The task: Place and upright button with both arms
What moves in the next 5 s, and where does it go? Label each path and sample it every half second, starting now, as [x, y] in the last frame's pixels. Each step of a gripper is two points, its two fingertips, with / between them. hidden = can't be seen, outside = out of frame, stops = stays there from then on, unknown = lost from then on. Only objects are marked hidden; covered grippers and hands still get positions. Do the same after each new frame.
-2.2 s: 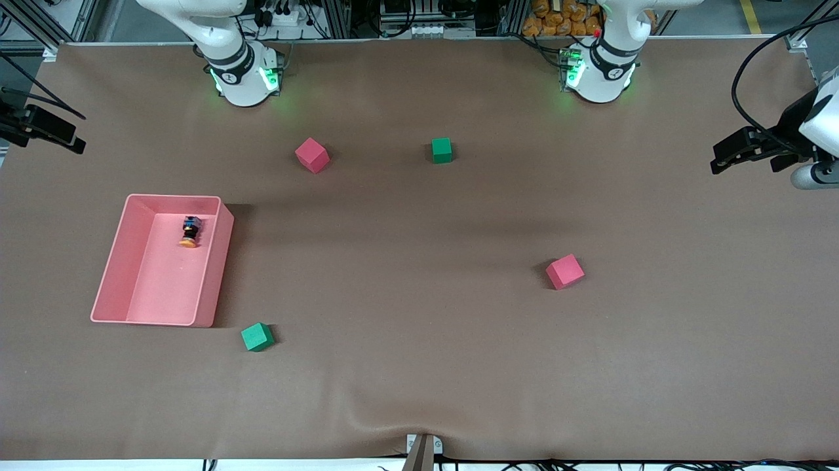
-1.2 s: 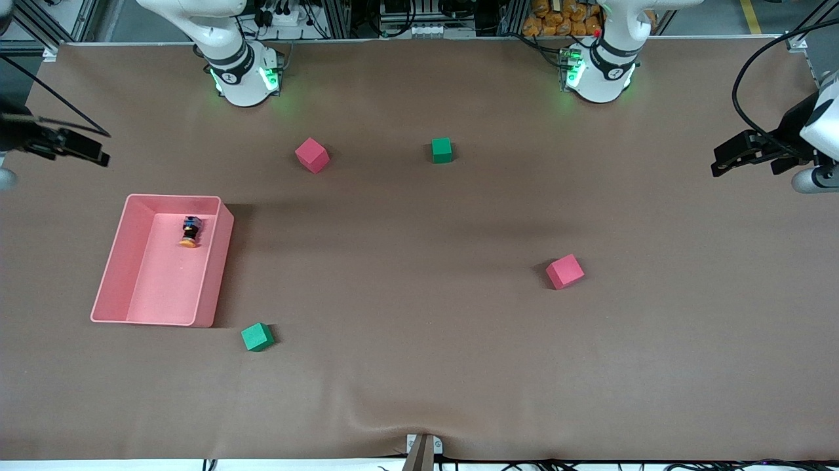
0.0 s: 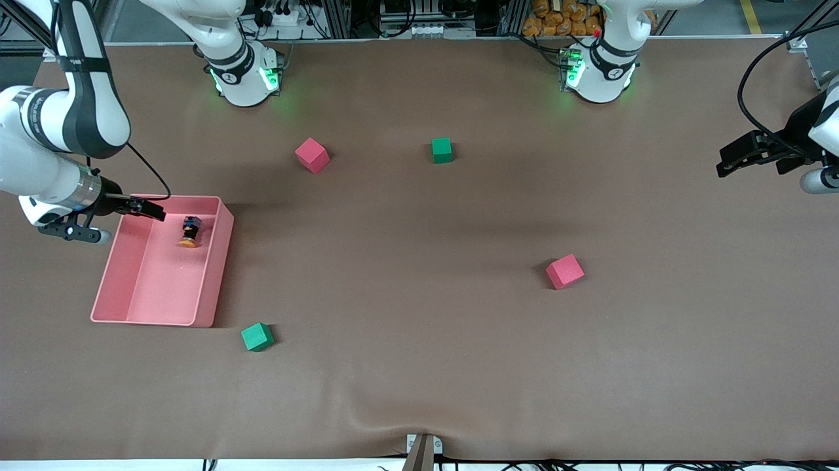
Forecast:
black push button with orange cap: [190, 232] [190, 232] [190, 232] [190, 232] [190, 232] [190, 232] [188, 233] [176, 233] [160, 234] [193, 235] [287, 237]
robot's right gripper: [126, 210]/[161, 216] [139, 220]/[173, 224] [163, 226]/[195, 230] [169, 227]/[200, 229] [172, 225]/[203, 227] [181, 223]/[206, 224] [188, 225]/[198, 225] [177, 229]/[189, 229] [155, 224]/[167, 224] [180, 227]/[194, 225] [290, 224]/[304, 226]

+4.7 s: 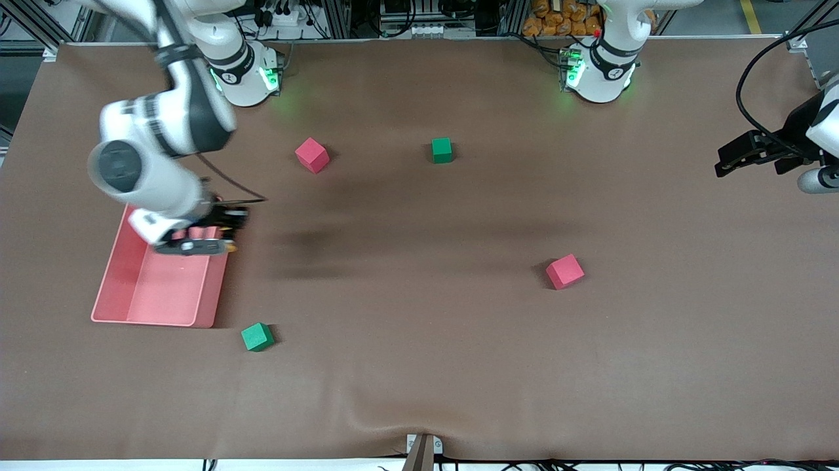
black push button with orange cap: [231, 235] [335, 239] [400, 246] [431, 253] [447, 245] stops
robot's left gripper: [719, 173]/[775, 170] [719, 173]/[776, 170] [720, 173]/[776, 170] [720, 173]/[776, 170] [720, 173]/[776, 170] [720, 173]/[776, 170] [720, 173]/[776, 170] [720, 174]/[776, 170] [714, 177]/[769, 174] [651, 195]/[699, 197] [545, 209]/[588, 218]
robot's right gripper: [222, 224]/[237, 224] [341, 228]/[355, 231] [400, 245]/[413, 248] [430, 244]/[442, 248] [443, 236]/[455, 239] [435, 240]/[459, 243] [415, 251]/[452, 255] [348, 249]/[391, 246] [225, 248]/[268, 232] [139, 232]/[180, 218] [99, 214]/[142, 205]

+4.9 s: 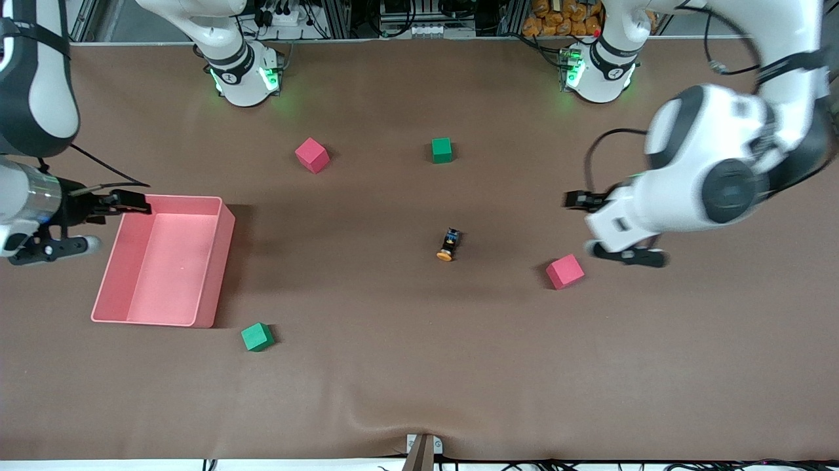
black push button with orange cap: [448, 245] [448, 245] hidden hidden hidden hidden hidden hidden hidden [460, 259] [452, 255]
robot's left gripper: [571, 205]/[615, 213] [489, 226]/[529, 233] [448, 238]/[483, 247] [434, 232]/[467, 241] [435, 233]/[466, 242] [438, 236]/[465, 245] [439, 238]/[462, 245] [440, 238]/[457, 244] [444, 241]/[455, 245] [449, 252]/[460, 256] [463, 260]/[475, 262]
robot's right gripper: [106, 218]/[148, 209] [104, 193]/[147, 185] [105, 192]/[151, 186] [65, 187]/[119, 179] [38, 148]/[95, 143] [42, 144]/[94, 145] [35, 149]/[87, 151] [51, 154]/[102, 155] [53, 155]/[104, 156] stops

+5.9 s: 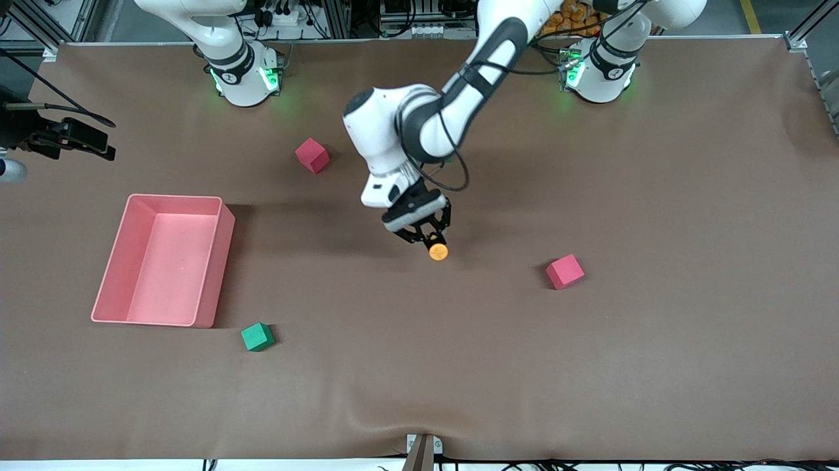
black push button with orange cap: [437, 249] [429, 237] [419, 230] [417, 229] [421, 233] stops
robot's left gripper: [429, 248]/[441, 242] [418, 238]/[429, 231] [412, 236]/[423, 230] [409, 234]/[420, 229] [416, 239]/[426, 234] [420, 241]/[431, 236] [422, 242]/[433, 237] [414, 243]/[439, 230] [405, 228]/[435, 213] [399, 212]/[430, 194] [410, 208]/[449, 189]

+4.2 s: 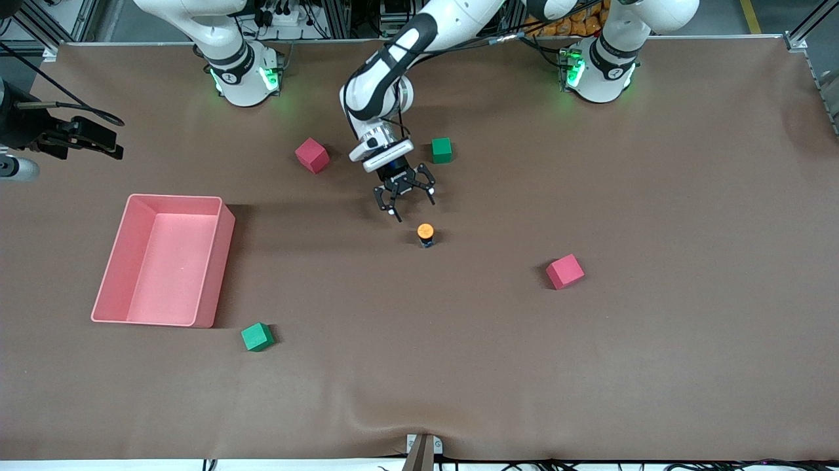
robot's left gripper: [402, 221]/[433, 205] [400, 210]/[434, 192] [427, 205]/[471, 187] [498, 215]/[548, 202] [596, 206]/[649, 197] [671, 185]/[724, 181] [687, 151]/[740, 148] [679, 141]/[735, 141] [685, 160]/[738, 157] [710, 174]/[763, 172] [712, 180]/[765, 178]

